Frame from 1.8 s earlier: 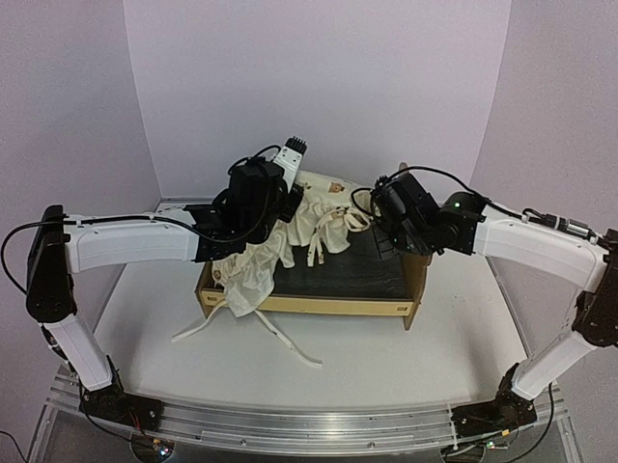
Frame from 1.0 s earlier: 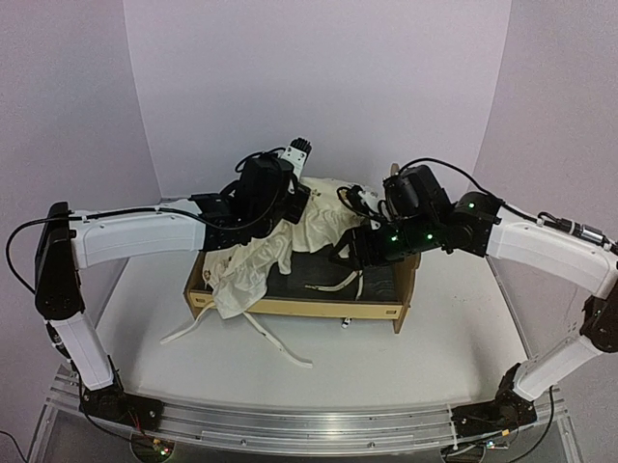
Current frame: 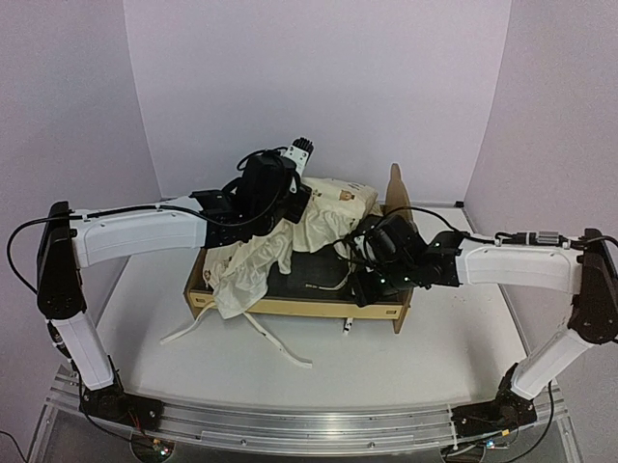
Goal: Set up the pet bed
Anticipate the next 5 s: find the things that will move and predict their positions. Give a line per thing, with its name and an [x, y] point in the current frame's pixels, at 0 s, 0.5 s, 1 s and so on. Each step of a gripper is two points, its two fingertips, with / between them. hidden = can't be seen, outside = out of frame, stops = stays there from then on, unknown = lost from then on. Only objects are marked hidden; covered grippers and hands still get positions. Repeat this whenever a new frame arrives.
robot's right gripper: [347, 293]/[365, 286] [347, 294]/[355, 290] [352, 283]/[352, 283] [330, 305]/[330, 304] [353, 277]/[373, 269] [359, 268]/[375, 259] [348, 263]/[359, 256] [353, 263]/[353, 263] [359, 250]/[374, 242] [354, 260]/[369, 248] [348, 261]/[351, 258]

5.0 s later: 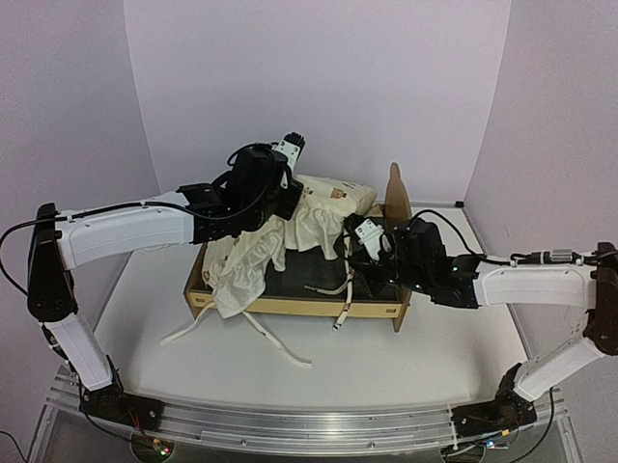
robot's left gripper: [285, 181]/[285, 181] [284, 181]/[284, 181] [285, 181]/[285, 181] [281, 182]/[281, 182] [284, 182]/[284, 182] [283, 181]/[283, 181] [283, 182]/[283, 182] [292, 202]/[292, 202] stops
robot's right gripper: [348, 260]/[350, 258] [360, 257]/[360, 256] [355, 272]/[356, 272] [344, 279]/[344, 279] [370, 249]/[370, 249] [363, 262]/[363, 262] [360, 268]/[360, 268] [361, 275]/[379, 266] [385, 305]/[406, 296] [378, 356]/[396, 344] [363, 351]/[381, 335]

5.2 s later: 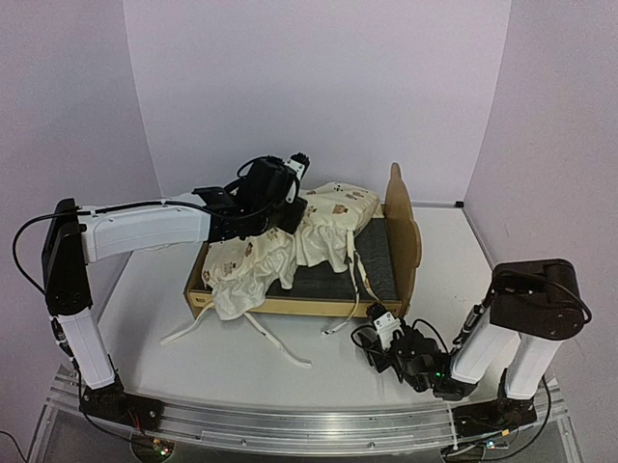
cream bear-print cushion with ties: [284, 234] [283, 233] [283, 232] [284, 233] [284, 233] [286, 234] [291, 239] [297, 243] stops
robot's left gripper: [291, 203]/[291, 203] [292, 200]/[292, 200] [293, 201]/[293, 201] [296, 202]/[296, 202] [296, 203]/[296, 203] [298, 204]/[298, 204] [317, 217]/[317, 217] [329, 231]/[337, 234] [321, 240]/[351, 259] [306, 313]/[327, 333] [327, 321]/[343, 337]
robot's right gripper: [359, 333]/[380, 320] [367, 320]/[391, 312] [365, 309]/[389, 305] [372, 301]/[378, 300] [378, 305]/[378, 305] [373, 312]/[373, 312] [367, 331]/[367, 331] [391, 337]/[391, 336] [407, 324]/[407, 324] [396, 339]/[396, 339] [383, 378]/[397, 373]

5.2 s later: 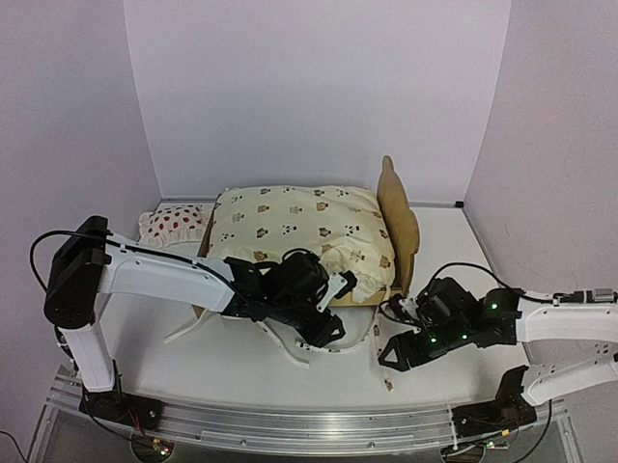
robot's left gripper: [328, 322]/[343, 336] [324, 330]/[337, 342] [324, 339]/[337, 352] [345, 362]/[356, 379] [367, 374]/[379, 396] [382, 382]/[392, 405] [390, 386]/[397, 403] [396, 393]/[396, 393] [382, 390]/[382, 390] [412, 371]/[422, 388] [397, 380]/[404, 393]
robot's right gripper: [380, 360]/[401, 354] [368, 332]/[390, 330] [366, 326]/[374, 326] [388, 326]/[388, 326] [389, 332]/[394, 332] [393, 323]/[404, 323] [408, 317]/[421, 316] [411, 318]/[424, 317] [412, 318]/[425, 317] [425, 312]/[446, 310] [435, 310]/[458, 308]

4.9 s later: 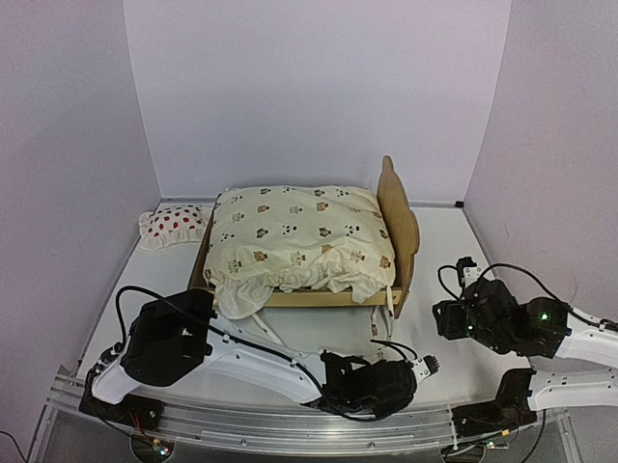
wooden pet bed frame: [308, 251] [308, 251] [308, 251] [308, 251] [308, 251] [308, 251] [308, 251] [306, 250] [303, 249] [299, 248] [294, 247]
robot's left gripper: [397, 380]/[405, 395] [395, 380]/[399, 389] [388, 385]/[388, 385] [394, 382]/[394, 382] [392, 350]/[392, 350] [376, 311]/[376, 311] [382, 308]/[382, 308] [378, 313]/[378, 313] [364, 326]/[364, 326] [363, 322]/[363, 322] [362, 320]/[362, 320]
robot's right gripper: [435, 309]/[458, 306] [436, 310]/[459, 308] [434, 312]/[457, 309] [433, 312]/[455, 309] [430, 311]/[452, 308] [415, 324]/[430, 322] [400, 325]/[410, 324] [392, 321]/[400, 320] [385, 320]/[392, 319] [377, 319]/[383, 318] [369, 324]/[374, 323]

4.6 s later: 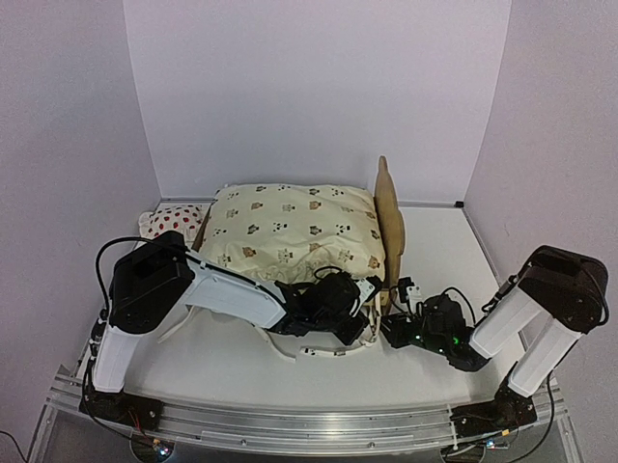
wooden pet bed frame: [298, 248] [293, 247] [289, 247] stops
robot's left gripper: [363, 322]/[363, 322] [363, 320]/[363, 320] [364, 317]/[364, 317] [367, 312]/[367, 312] [368, 312]/[368, 312] [371, 308]/[371, 308] [370, 307]/[371, 307] [340, 303]/[356, 315] [325, 328]/[340, 345] [336, 350]/[339, 354] [311, 342]/[311, 342]
robot's right gripper: [376, 319]/[382, 318] [368, 325]/[373, 324] [361, 325]/[366, 323] [357, 325]/[363, 323] [352, 321]/[362, 316] [354, 314]/[359, 311] [358, 313]/[358, 312] [366, 317]/[367, 317] [372, 314]/[372, 313] [375, 318]/[375, 317] [392, 302]/[392, 302]

